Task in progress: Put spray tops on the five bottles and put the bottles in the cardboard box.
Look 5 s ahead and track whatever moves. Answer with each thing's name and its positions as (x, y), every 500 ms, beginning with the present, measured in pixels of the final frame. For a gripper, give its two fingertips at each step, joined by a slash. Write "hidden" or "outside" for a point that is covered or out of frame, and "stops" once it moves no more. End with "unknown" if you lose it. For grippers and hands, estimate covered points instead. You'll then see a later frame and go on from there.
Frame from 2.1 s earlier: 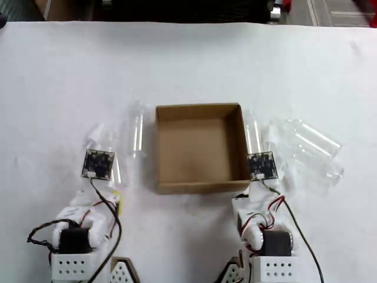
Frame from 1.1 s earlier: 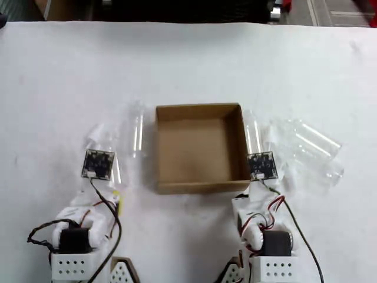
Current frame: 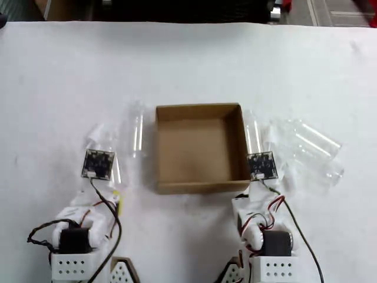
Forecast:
brown cardboard box: (201, 148) (201, 148) (201, 148) (201, 148) (201, 148) (200, 145) (198, 137) stops
clear plastic bottle: (114, 162) (114, 162) (114, 162) (114, 162) (114, 161) (113, 157) (110, 150) stops
left gripper: (106, 188)/(112, 190) (106, 188)/(112, 190) (106, 188)/(112, 190) (106, 188)/(112, 190) (106, 187)/(113, 188) (106, 178)/(113, 180) (105, 162)/(112, 164) (100, 151)/(107, 153) (86, 138)/(101, 140) (77, 141)/(91, 140) (75, 143)/(89, 140)
right gripper: (248, 190)/(253, 189) (248, 190)/(253, 189) (248, 190)/(253, 189) (248, 190)/(253, 189) (248, 190)/(253, 189) (242, 183)/(248, 182) (228, 164)/(233, 163) (231, 141)/(236, 140) (255, 132)/(260, 131) (250, 134)/(255, 133) (250, 128)/(255, 127)

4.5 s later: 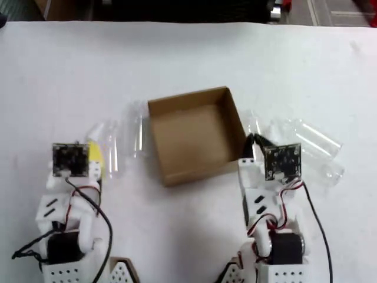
brown cardboard box: (198, 136) (198, 136) (198, 136) (196, 137) (200, 141) (199, 141) (195, 141) (190, 141) stops
left gripper: (77, 141)/(91, 140) (75, 143)/(89, 140) (76, 144)/(90, 142) (81, 144)/(94, 143) (81, 144)/(94, 143) (81, 144)/(94, 143) (81, 144)/(94, 143) (81, 144)/(94, 143) (81, 144)/(95, 143) (81, 144)/(100, 144) (86, 133)/(110, 136)
right gripper: (250, 134)/(255, 133) (250, 128)/(255, 127) (245, 136)/(250, 134) (242, 150)/(247, 148) (243, 165)/(248, 164) (242, 170)/(247, 169) (238, 170)/(243, 168) (232, 170)/(237, 169) (229, 172)/(234, 170) (232, 140)/(237, 139) (259, 138)/(264, 138)

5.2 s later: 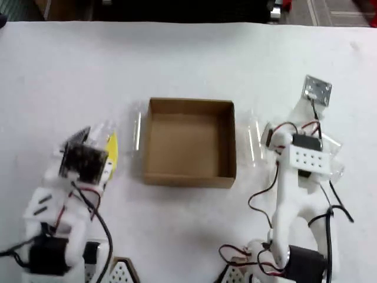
clear plastic bottle: (136, 130) (136, 130) (136, 130) (136, 130) (137, 130) (138, 131) (136, 130) (132, 122) (126, 107) (123, 105) (121, 106)
left gripper: (90, 126)/(115, 130) (110, 92)/(137, 95) (119, 83)/(145, 81) (124, 95)/(147, 91) (129, 101)/(149, 98) (133, 103)/(152, 102) (135, 105)/(150, 106) (134, 93)/(146, 94) (123, 72)/(139, 73) (117, 65)/(134, 66) (112, 62)/(130, 64)
right gripper: (276, 145)/(282, 146) (270, 147)/(275, 148) (264, 146)/(269, 147) (263, 144)/(268, 145) (263, 144)/(268, 144) (263, 144)/(268, 144) (263, 144)/(268, 144) (263, 144)/(268, 144) (262, 144)/(268, 144) (258, 136)/(263, 136) (252, 126)/(258, 126)

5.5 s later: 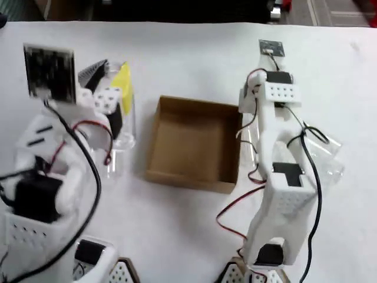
brown cardboard box: (195, 144) (182, 151) stops
clear plastic bottle: (120, 108) (128, 106) (134, 106) (149, 91) (160, 84) (181, 106) (187, 109) (201, 109) (183, 104) (148, 95) (151, 108)
left gripper: (107, 60)/(126, 61) (118, 61)/(137, 64) (123, 61)/(141, 64) (136, 45)/(153, 48) (137, 35)/(154, 35) (167, 59)/(183, 62) (174, 69)/(192, 74) (185, 77)/(202, 83) (170, 74)/(186, 80) (139, 63)/(157, 65) (146, 78)/(161, 80)
right gripper: (247, 117)/(252, 116) (234, 119)/(239, 118) (246, 105)/(251, 104) (232, 114)/(238, 112) (180, 143)/(185, 140) (188, 128)/(192, 125) (190, 131)/(194, 129) (192, 133)/(197, 131) (203, 128)/(207, 125) (243, 111)/(248, 110) (250, 119)/(255, 119)

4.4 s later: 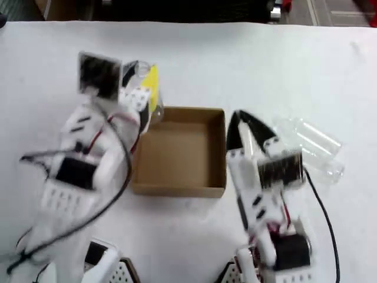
clear plastic bottle: (147, 94) (150, 105) (149, 116) (148, 119) (149, 119) (150, 118) (151, 120) stops
left gripper: (137, 61)/(155, 64) (145, 75)/(160, 77) (145, 87)/(159, 89) (143, 91)/(157, 92) (145, 90)/(159, 92) (148, 90)/(162, 92) (147, 95)/(170, 97) (125, 98)/(159, 98) (74, 94)/(112, 90) (35, 94)/(75, 89) (46, 115)/(77, 114)
right gripper: (236, 111)/(240, 110) (251, 117)/(255, 117) (250, 122)/(254, 123) (250, 123)/(254, 124) (248, 124)/(252, 125) (244, 126)/(249, 127) (240, 128)/(245, 128) stops

